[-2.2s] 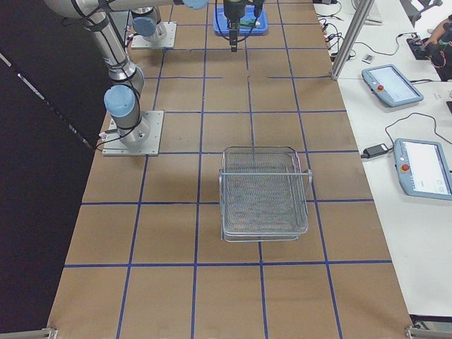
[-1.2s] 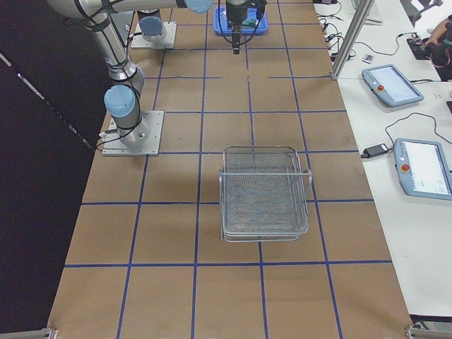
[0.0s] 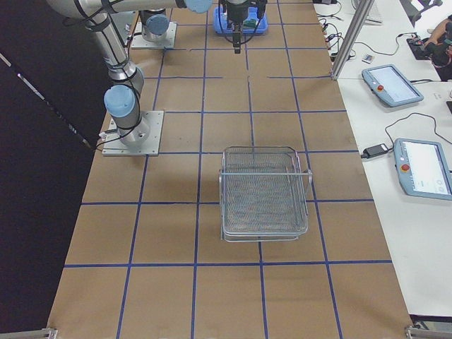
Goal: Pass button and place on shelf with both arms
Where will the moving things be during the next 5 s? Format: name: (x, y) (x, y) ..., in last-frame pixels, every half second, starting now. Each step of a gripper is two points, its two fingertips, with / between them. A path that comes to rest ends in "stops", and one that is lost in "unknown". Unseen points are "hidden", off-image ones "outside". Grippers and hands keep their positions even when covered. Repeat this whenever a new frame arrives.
right gripper: (237, 54)/(237, 49) (238, 54)/(238, 50) (238, 54)/(238, 51) (240, 61)/(240, 57) (243, 69)/(243, 65) (244, 66)/(244, 62) (242, 53)/(242, 48) (240, 40)/(240, 34) (237, 30)/(237, 24) (235, 31)/(235, 25) (233, 30)/(233, 25)

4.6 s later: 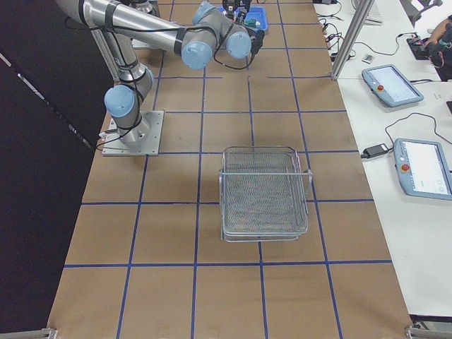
red push button: (239, 16) (235, 16) (232, 16) hidden hidden hidden hidden hidden hidden (252, 95) (254, 109)
right gripper: (235, 31)/(235, 25) (233, 30)/(233, 25) (231, 28)/(231, 23) (231, 25)/(231, 20) (230, 22)/(230, 17) (229, 19)/(229, 15) (229, 17)/(229, 14) (229, 18)/(229, 16) (238, 52)/(238, 49) (248, 86)/(248, 83) (253, 113)/(253, 109)
left gripper: (239, 16)/(243, 18) (236, 15)/(239, 18) (233, 15)/(235, 18) (232, 14)/(233, 17) (230, 14)/(231, 17) (231, 13)/(231, 17) (231, 13)/(232, 16) (232, 12)/(232, 16) outside outside outside

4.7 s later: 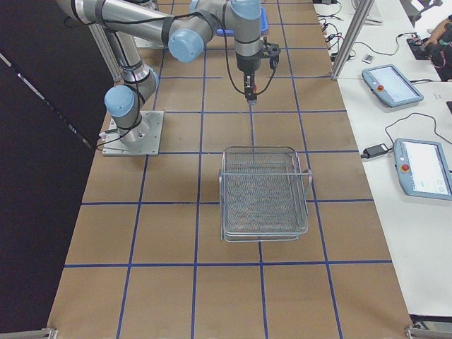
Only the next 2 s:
red push button: (252, 95) (255, 118) (258, 141) (259, 152) (259, 152)
right gripper: (251, 100)/(251, 96) (255, 123)/(255, 118) (258, 146)/(258, 141) (261, 141)/(261, 137) (266, 112)/(266, 107)

